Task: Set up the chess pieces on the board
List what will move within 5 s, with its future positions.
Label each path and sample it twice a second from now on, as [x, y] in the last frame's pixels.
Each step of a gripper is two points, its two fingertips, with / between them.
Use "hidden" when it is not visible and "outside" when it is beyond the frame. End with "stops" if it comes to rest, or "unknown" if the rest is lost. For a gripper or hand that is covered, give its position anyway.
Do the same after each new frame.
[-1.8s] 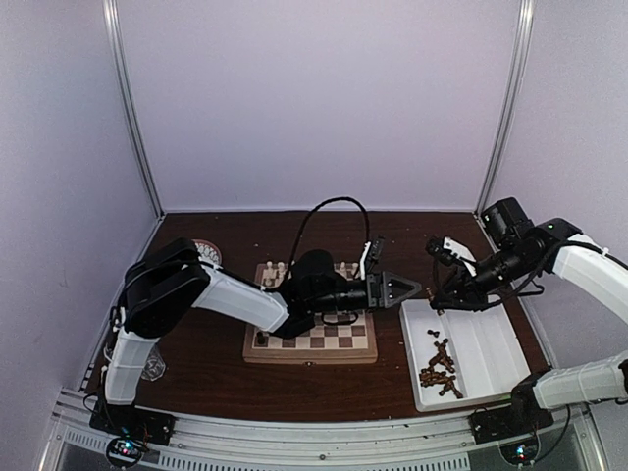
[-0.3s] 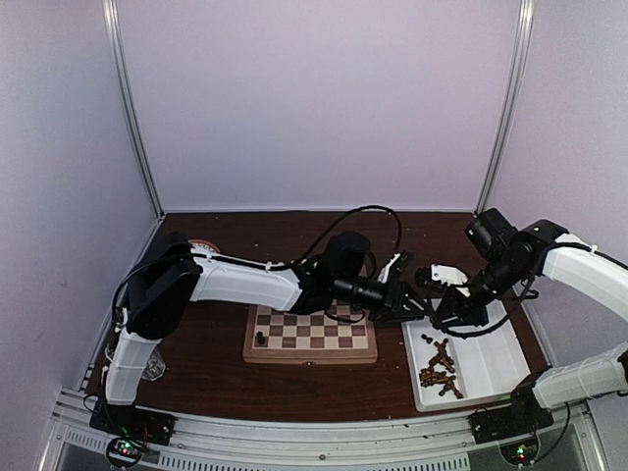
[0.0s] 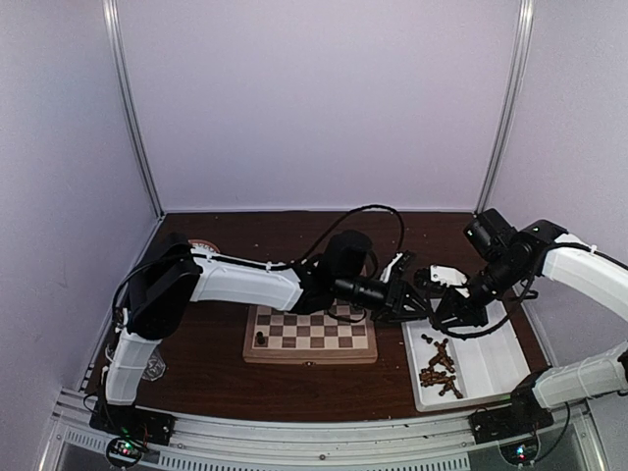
dark chess pawn: [429, 312] [429, 313] [401, 303] [301, 316] [257, 324] [263, 329] [264, 331] [264, 331] hidden hidden hidden
robot's left gripper: [427, 317]/[431, 313] [428, 318]/[430, 317] [394, 302]/[397, 301] [283, 302]/[286, 303] [254, 319]/[257, 321] [260, 324]/[263, 326] [263, 324]/[265, 326] [262, 324]/[265, 326] [257, 327]/[261, 329] [261, 326]/[264, 328] [257, 325]/[266, 330]

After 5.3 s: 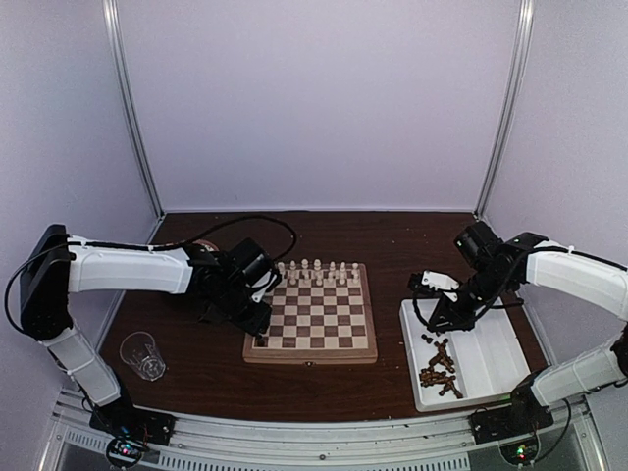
dark chess piece: [438, 329] [434, 305] hidden hidden hidden hidden hidden hidden hidden hidden hidden
robot's left gripper: [254, 320]/[266, 327] [315, 265]/[330, 270] [385, 286]/[400, 301] [391, 245]/[410, 257] [382, 226]/[399, 234] [387, 225]/[399, 231] [389, 226]/[397, 230] [391, 229]/[398, 233] [365, 230]/[370, 233] [363, 298]/[367, 299] [355, 328]/[360, 329]
robot's right gripper: [430, 328]/[431, 324] [425, 286]/[426, 282] [404, 252]/[405, 251] [387, 229]/[388, 232] [387, 219]/[387, 222] [388, 217]/[388, 221] [388, 218]/[388, 222] [396, 212]/[397, 222] [443, 229]/[449, 231] [445, 260]/[453, 255] [445, 265]/[452, 260]

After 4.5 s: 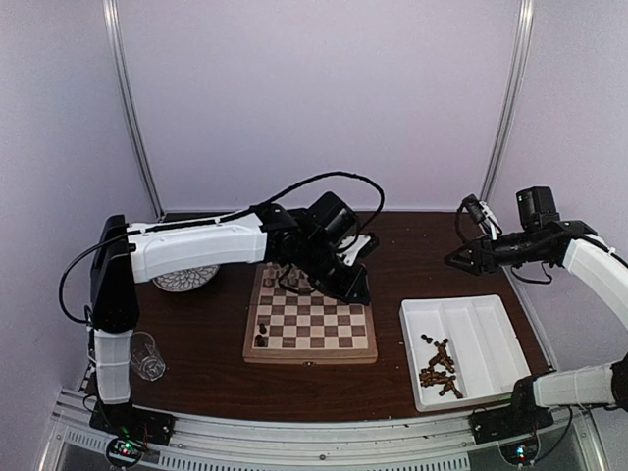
robot's left gripper: [363, 300]/[367, 302] [355, 329]/[359, 330] [355, 336]/[359, 338] [356, 339]/[360, 340] [356, 339]/[362, 341] [354, 339]/[364, 342] [326, 312]/[340, 320] [317, 310]/[332, 317] stops
robot's right gripper: [445, 260]/[453, 256] [445, 265]/[452, 260] [445, 266]/[452, 261] [444, 266]/[452, 261] [444, 266]/[452, 261] [444, 266]/[452, 261] [452, 304]/[457, 293] [442, 350]/[445, 337] [429, 345]/[432, 333] [427, 344]/[429, 336] [429, 342]/[430, 338]

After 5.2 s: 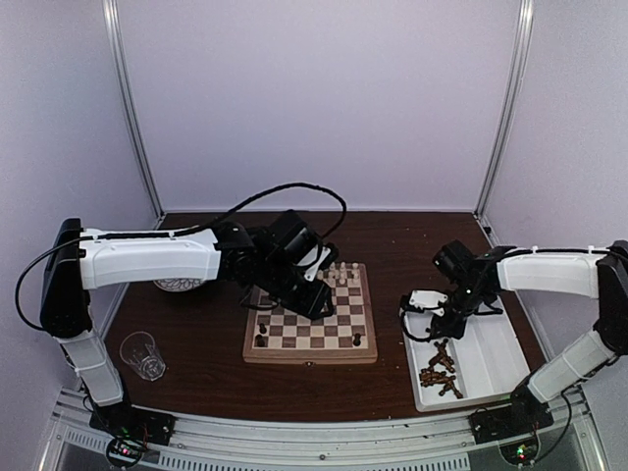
dark chess pawn: [431, 332] [428, 302] [415, 299] [414, 296] [411, 294] [409, 293] hidden [374, 293] hidden [274, 330] [276, 330]
robot's left gripper: [317, 307]/[332, 312] [352, 273]/[366, 276] [365, 280]/[378, 280] [388, 294]/[397, 287] [401, 292]/[409, 284] [407, 296]/[413, 290] [410, 296]/[413, 294] [368, 292]/[370, 291] [283, 309]/[286, 311] [278, 319]/[281, 322] [274, 327]/[277, 329]
robot's right gripper: [432, 335]/[433, 331] [425, 303]/[426, 299] [418, 305]/[418, 301] [417, 303]/[416, 298] [415, 302]/[415, 297] [413, 299]/[413, 293] [414, 300]/[414, 295] [436, 287]/[439, 271] [435, 316]/[438, 301] stops

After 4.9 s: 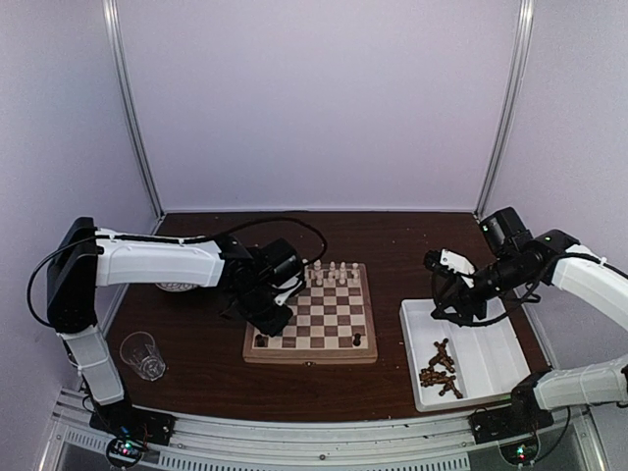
robot's left gripper: [274, 327]/[277, 329] [274, 327]/[276, 329] [270, 326]/[278, 331] [293, 269]/[306, 276] [312, 283]/[324, 290] [313, 282]/[325, 288] [314, 285]/[327, 291] [314, 286]/[326, 292] [314, 286]/[327, 292] [315, 287]/[327, 293] [325, 289]/[336, 295]
robot's right gripper: [433, 315]/[437, 300] [433, 316]/[436, 301] [433, 316]/[436, 301] [441, 330]/[442, 316] [451, 361]/[449, 352] [440, 359]/[438, 350] [435, 350]/[433, 341] [432, 359]/[428, 348] [438, 361]/[433, 348] [447, 366]/[442, 353] [443, 358]/[441, 353]

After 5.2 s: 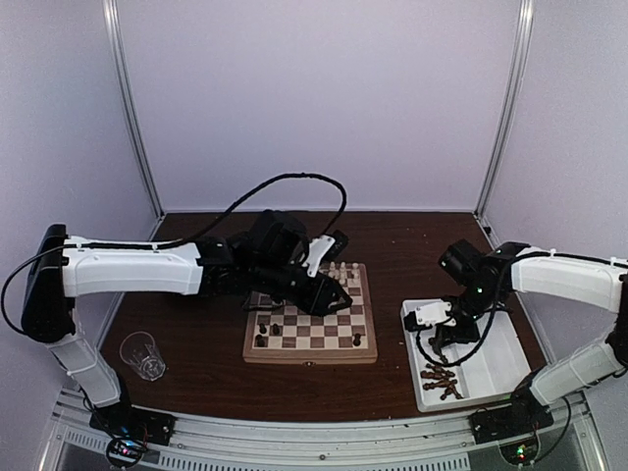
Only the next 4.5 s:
dark chess knight: [434, 342] [419, 316] [417, 316] [417, 316] [406, 314] [356, 321] [294, 336] [274, 340] stops
robot's left gripper: [340, 298]/[351, 304] [394, 310]/[402, 316] [415, 307]/[420, 312] [418, 314]/[420, 316] [412, 317]/[414, 318] [357, 307]/[358, 309] [281, 333]/[283, 335] [277, 332]/[279, 334] stops
robot's right gripper: [439, 345]/[438, 339] [423, 323]/[422, 318] [419, 326]/[418, 322] [419, 325]/[419, 321] [427, 316]/[425, 306] [441, 308]/[443, 296] stops

